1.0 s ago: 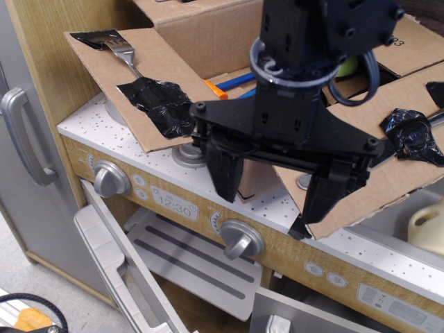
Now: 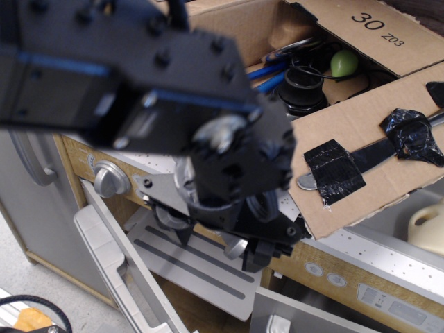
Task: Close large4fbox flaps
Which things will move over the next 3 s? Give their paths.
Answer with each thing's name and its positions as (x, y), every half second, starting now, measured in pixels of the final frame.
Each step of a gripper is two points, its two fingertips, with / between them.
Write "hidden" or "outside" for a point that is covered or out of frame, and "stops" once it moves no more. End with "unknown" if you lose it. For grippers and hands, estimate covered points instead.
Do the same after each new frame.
cardboard box flap with taped fork: hidden hidden (160, 71) (179, 53) (198, 46) (219, 49) (241, 59)
black robot gripper: (185, 246)/(250, 271) (170, 211)/(228, 237) (158, 170)/(213, 198) (172, 112)/(227, 147) (204, 64)/(256, 96) (240, 61)/(295, 73) (284, 97)/(340, 108)

